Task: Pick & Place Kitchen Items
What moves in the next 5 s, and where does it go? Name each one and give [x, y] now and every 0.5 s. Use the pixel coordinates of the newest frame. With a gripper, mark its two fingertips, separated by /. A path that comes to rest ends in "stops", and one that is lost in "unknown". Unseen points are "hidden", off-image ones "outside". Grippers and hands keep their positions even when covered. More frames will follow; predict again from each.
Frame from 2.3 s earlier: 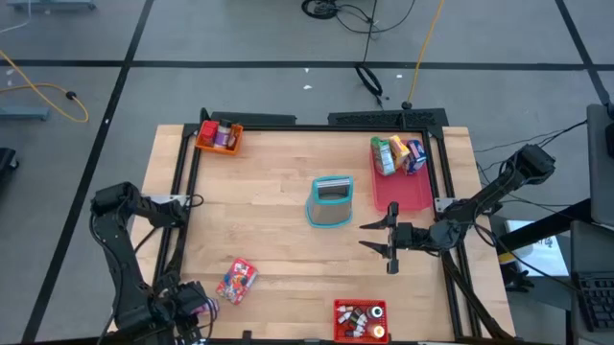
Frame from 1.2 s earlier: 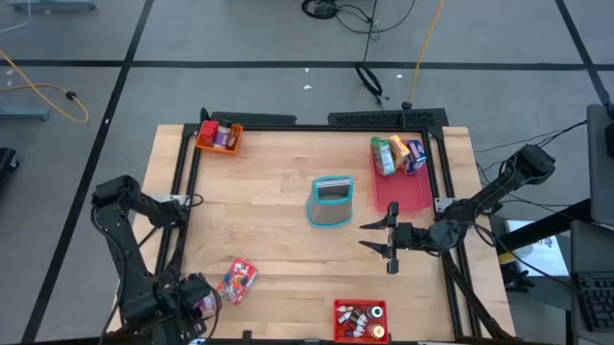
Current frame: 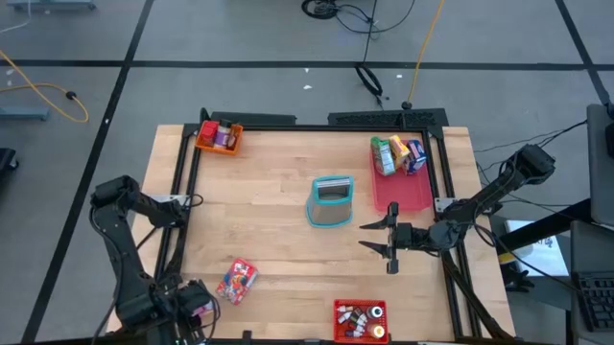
pink snack packet: [199, 308] [199, 308] [199, 308] [199, 308] [199, 309] [200, 310] [200, 309] [200, 308] [200, 306] [203, 303] [233, 290]
robot's left gripper: [194, 305]/[199, 318] [192, 301]/[201, 320] [186, 292]/[194, 314] [185, 293]/[193, 315] [184, 292]/[193, 314] [192, 295]/[200, 317] [195, 294]/[204, 316] [186, 298]/[200, 315] [190, 301]/[205, 317] [194, 308]/[197, 312] [214, 302]/[214, 302]

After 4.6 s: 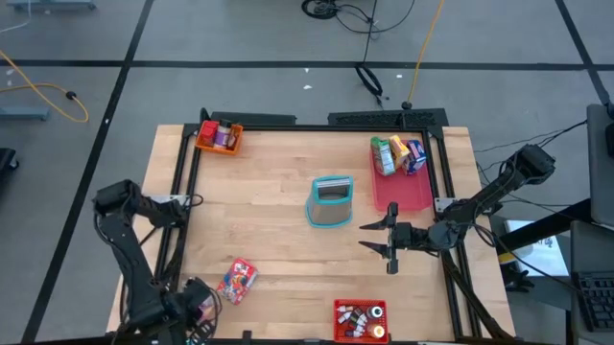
pink snack packet: [203, 303] [240, 287] [265, 283] [284, 282] [302, 282] [321, 282] [326, 282] [329, 282] [332, 283] [333, 282] [337, 267]
robot's left gripper: [194, 311]/[196, 312] [225, 298]/[225, 299] [257, 282]/[257, 282] [291, 279]/[291, 279] [313, 287]/[313, 287] [316, 285]/[316, 285] [319, 283]/[319, 283] [317, 282]/[317, 284] [319, 283]/[319, 286] [322, 277]/[323, 292] [318, 262]/[321, 281]
robot's right gripper: [359, 241]/[359, 228] [360, 253]/[358, 240] [361, 260]/[358, 247] [344, 273]/[339, 261] [332, 283]/[327, 271] [335, 289]/[327, 271] [322, 292]/[315, 274] [318, 287]/[316, 281] [319, 289]/[318, 286] [324, 288]/[322, 285] [338, 271]/[337, 268]

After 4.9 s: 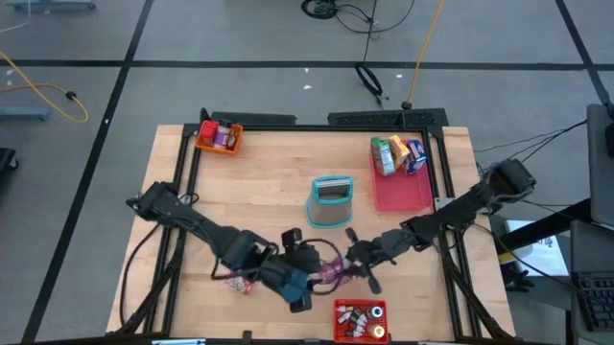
pink snack packet: [331, 273] [362, 242] [375, 216] [387, 199] [396, 188] [405, 177] [408, 169] [408, 167] [404, 168] stops
robot's left gripper: [320, 261]/[323, 280] [310, 269]/[313, 289] [309, 271]/[314, 290] [308, 272]/[313, 290] [310, 275]/[315, 293] [310, 274]/[315, 292] [312, 269]/[318, 287] stops
robot's right gripper: [334, 276]/[333, 273] [359, 246]/[359, 243] [371, 216]/[372, 213] [388, 194]/[390, 192] [395, 187]/[397, 185] [402, 178]/[403, 177] [407, 168]/[409, 167] [409, 167]/[410, 167] [402, 171]/[405, 169] [399, 173]/[408, 169] [393, 171]/[405, 165]

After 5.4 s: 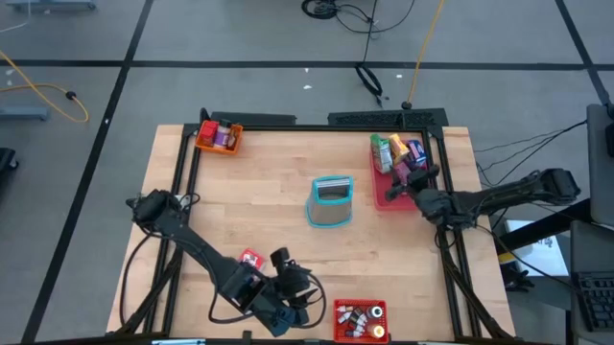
robot's left gripper: [312, 272]/[318, 289] [292, 271]/[300, 287] [263, 268]/[274, 281] [247, 264]/[259, 275] [245, 261]/[261, 276] [233, 260]/[250, 275] [229, 256]/[246, 270] [232, 258]/[247, 271] [235, 255]/[251, 267] [249, 261]/[264, 273] [249, 261]/[264, 273]
robot's right gripper: [391, 165]/[402, 158] [385, 175]/[395, 166] [381, 207]/[385, 194] [384, 213]/[387, 199] stops

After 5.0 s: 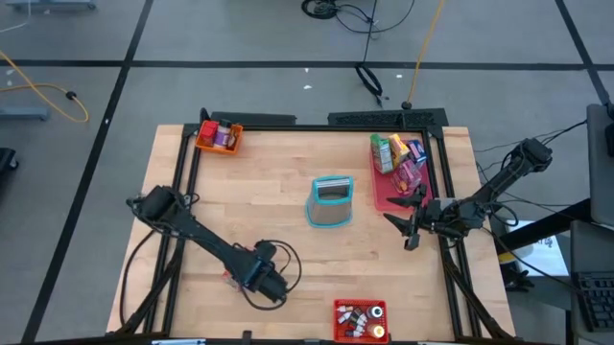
red snack packet: [243, 270] [241, 271] [243, 269] [267, 258] [304, 265] [345, 290] [362, 288] [377, 282] [376, 275] stops
robot's left gripper: [249, 261]/[264, 273] [249, 262]/[255, 266] [255, 264]/[255, 264] [274, 259]/[275, 259] [312, 271]/[312, 271] [346, 301]/[346, 301] [366, 307]/[366, 307] [372, 291]/[372, 291] [372, 277]/[372, 277] [372, 283]/[372, 283] [373, 283]/[373, 283]
robot's right gripper: [383, 213]/[386, 199] [383, 213]/[386, 199] [383, 213]/[386, 199] [383, 213]/[386, 199] [383, 213]/[386, 200] [385, 232]/[384, 216] [392, 251]/[387, 234] [396, 261]/[389, 245] [391, 269]/[384, 252] [380, 279]/[373, 262] [376, 272]/[375, 270]

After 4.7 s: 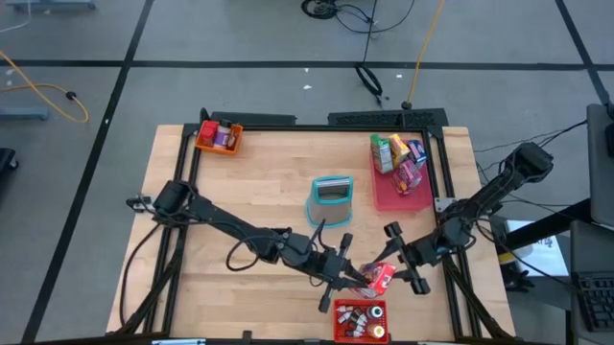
red snack packet: [373, 279] [373, 276] [371, 269] [366, 258] [372, 225] [387, 192] [394, 176] [396, 173] [399, 168] [397, 168] [393, 171]
robot's left gripper: [373, 283]/[373, 283] [372, 282]/[372, 282] [367, 278]/[365, 284] [348, 265]/[346, 283] [339, 265]/[339, 283] stops
robot's right gripper: [379, 278]/[373, 263] [376, 272]/[375, 270] [377, 270]/[376, 269] [372, 254]/[372, 252] [378, 226]/[379, 225] [391, 197]/[392, 196] [398, 183]/[399, 182] [399, 180]/[400, 180] stops

